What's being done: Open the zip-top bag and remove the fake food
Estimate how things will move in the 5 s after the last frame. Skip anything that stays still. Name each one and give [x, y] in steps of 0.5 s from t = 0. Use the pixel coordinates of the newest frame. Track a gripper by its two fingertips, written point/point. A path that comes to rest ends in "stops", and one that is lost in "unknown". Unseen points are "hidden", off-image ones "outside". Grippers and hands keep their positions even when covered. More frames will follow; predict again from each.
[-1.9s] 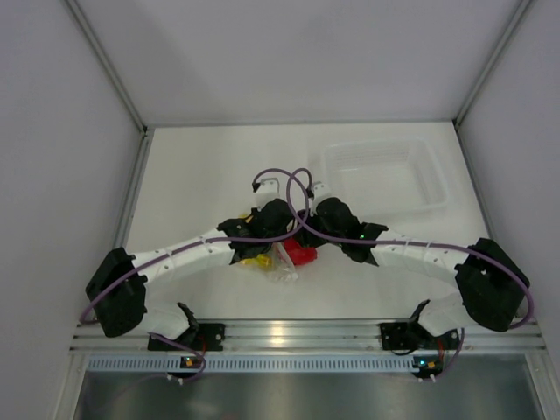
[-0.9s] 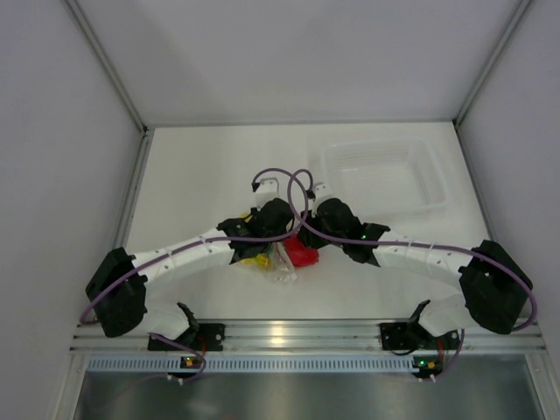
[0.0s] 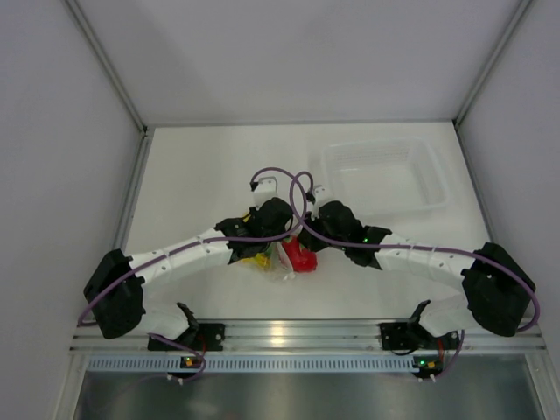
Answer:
red toy pepper: [299, 254] [298, 257] [297, 259] [299, 266] [296, 271] [293, 275] [303, 276] [310, 273] [312, 268] [311, 262] [314, 262]
green toy chili: [267, 245] [266, 246] [265, 246] [267, 250] [267, 250] hidden hidden [285, 251] stops
yellow toy banana bunch: [255, 242] [255, 243] [253, 244] [254, 249] [254, 249] [255, 250] [259, 251] [263, 250] [266, 248] stops
robot's left gripper: [279, 225]/[279, 225] [282, 226]/[282, 226] [280, 227]/[280, 227] [279, 232]/[279, 232] [273, 236]/[273, 236] [271, 236]/[271, 236] [278, 238]/[278, 238] [282, 236]/[282, 236] [284, 230]/[284, 230] [274, 235]/[274, 235] [271, 233]/[271, 233]
robot's right gripper: [298, 239]/[298, 239] [292, 244]/[296, 242] [279, 241]/[292, 235] [280, 255]/[302, 246] [275, 260]/[299, 254] [274, 260]/[296, 257] [284, 262]/[307, 257] [290, 259]/[313, 252] [291, 253]/[315, 246] [292, 238]/[315, 236] [291, 245]/[312, 239]

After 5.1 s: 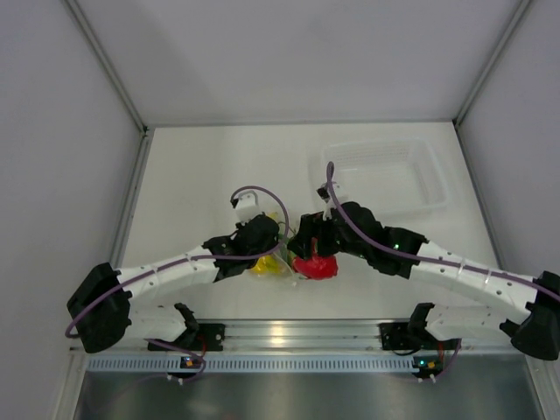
clear zip-top bag: [278, 247] [280, 245] [282, 246] [283, 247] [283, 246] [284, 236] [286, 228] [290, 228] [291, 235] stops
red toy pepper: [315, 262] [342, 240] [379, 198] [389, 185] stops
green toy chili: [286, 250] [285, 252] [284, 254] [285, 256] [286, 253] [288, 241] [294, 233] [301, 230] [305, 239] [305, 241] hidden
yellow toy banana bunch: [267, 246] [265, 246] [263, 247] [263, 248] [263, 247] [265, 241] [273, 234] [280, 233] stops
robot's left gripper: [271, 232]/[271, 232] [270, 230]/[270, 230] [271, 230]/[271, 230] [277, 232]/[277, 232] [276, 229]/[276, 229] [279, 216]/[279, 216] [285, 206]/[285, 206] [294, 204]/[294, 204] [296, 220]/[296, 220] [301, 223]/[301, 223] [299, 225]/[299, 225]
robot's right gripper: [291, 244]/[312, 237] [320, 221]/[342, 215] [371, 177]/[396, 180] [382, 167]/[405, 173] [377, 160]/[406, 167] [360, 166]/[382, 173] [324, 217]/[331, 216] [304, 230]/[312, 229] [311, 245]/[319, 245] [301, 244]/[309, 243] [298, 249]/[308, 248]

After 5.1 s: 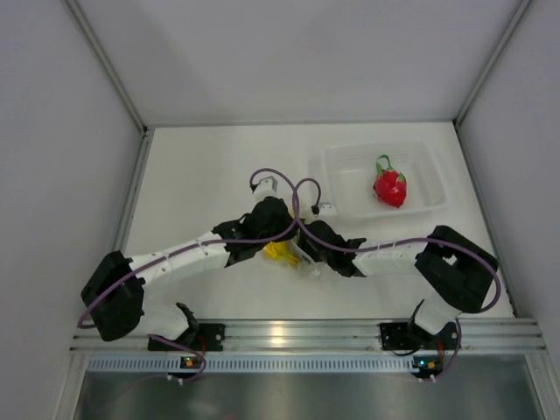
green toy chili: hidden hidden [304, 236] [312, 235] [316, 244] [320, 241] [352, 182] [360, 189] stops
robot's left gripper: [297, 225]/[297, 225] [296, 225]/[296, 225] [295, 228]/[295, 228] [289, 227]/[289, 227] [281, 226]/[281, 226] [272, 220]/[272, 220] [271, 222]/[271, 222] [271, 223]/[271, 223] [272, 223]/[272, 223] [278, 215]/[278, 215] [288, 214]/[288, 214]
robot's right gripper: [298, 249]/[310, 248] [299, 248]/[307, 248] [301, 244]/[309, 243] [313, 246]/[321, 243] [323, 265]/[329, 259] [329, 262]/[334, 255] [358, 194]/[368, 194] [356, 183]/[364, 185] [346, 172]/[374, 180] [317, 203]/[329, 202] [300, 234]/[305, 233]

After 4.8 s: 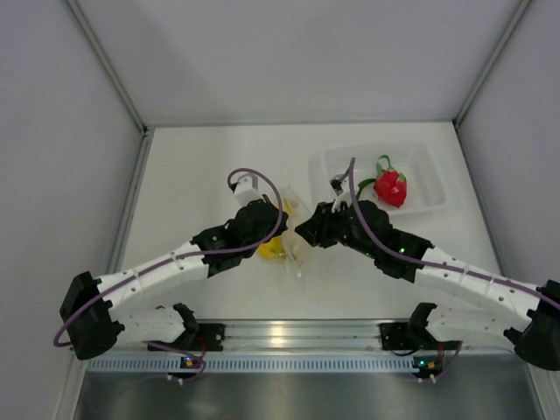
clear zip-top bag: [284, 230] [286, 234] [293, 238] [290, 243] [287, 236] [283, 228] [279, 222] [274, 220] [274, 219] [279, 224] [282, 232]
yellow toy banana bunch: [275, 232] [276, 237] [284, 238] [282, 240] [278, 233] [276, 220] [273, 211] [269, 208] [269, 206] [275, 213] [281, 223]
robot's left gripper: [286, 214]/[286, 214] [298, 214]/[298, 214] [311, 217]/[311, 217] [306, 222]/[306, 222] [292, 224]/[292, 224] [281, 225]/[281, 225] [280, 228]/[280, 228] [273, 225]/[273, 225] [270, 224]/[270, 224] [276, 222]/[276, 222] [267, 228]/[267, 228]
robot's right gripper: [296, 227]/[303, 225] [298, 244]/[305, 244] [306, 246]/[313, 246] [281, 267]/[287, 263] [266, 262]/[277, 256] [260, 249]/[271, 245] [263, 242]/[277, 237] [257, 239]/[269, 232] [259, 230]/[267, 226] [270, 245]/[277, 240] [275, 252]/[283, 248]

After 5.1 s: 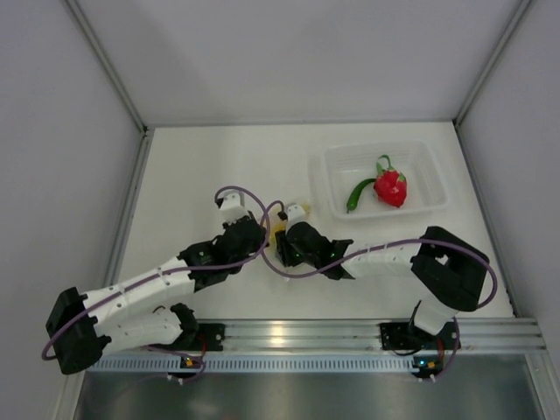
clear zip-top bag: [283, 234] [285, 232] [285, 233] [284, 240] [282, 238] [276, 231] [270, 227] [267, 229] [263, 230] [254, 226] [239, 209]
yellow toy banana bunch: [283, 225] [287, 218] [290, 220] [287, 236] [277, 259] [270, 263] [294, 234] [359, 167] [360, 171] [359, 180] [359, 180]
robot's left gripper: [263, 229]/[263, 229] [273, 238]/[273, 238] [273, 237]/[273, 237] [259, 236]/[259, 236] [256, 238]/[256, 238] [251, 237]/[251, 237] [240, 232]/[240, 232] [240, 233]/[240, 233] [244, 229]/[244, 229] [244, 221]/[244, 221] [228, 198]/[228, 198]
robot's right gripper: [277, 253]/[284, 250] [277, 238]/[284, 236] [275, 239]/[283, 238] [284, 256]/[289, 252] [284, 283]/[287, 277] [282, 298]/[282, 290] [306, 253]/[309, 245] [348, 189]/[356, 186] [348, 187]/[354, 184] [340, 188]/[363, 178] [353, 189]/[384, 184]

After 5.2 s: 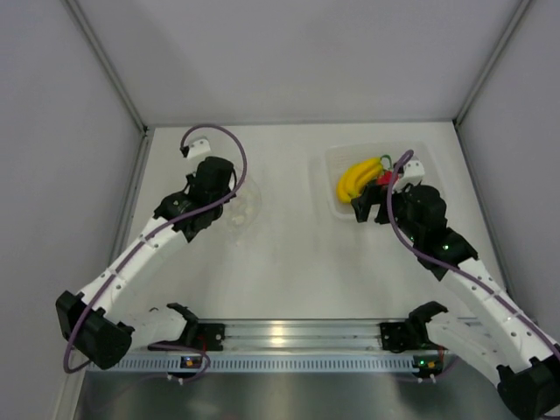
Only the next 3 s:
clear zip-top bag: [235, 203] [223, 192] stops
robot's left gripper: [219, 187]/[219, 187] [213, 166]/[213, 166] [217, 167]/[246, 165] [181, 178]/[215, 168] [135, 225]/[171, 220] [129, 241]/[166, 236] unknown
robot's right gripper: [353, 199]/[383, 195] [361, 208]/[391, 205] [367, 212]/[398, 209] [388, 204]/[423, 204] [407, 210]/[446, 208] [406, 221]/[444, 219] unknown

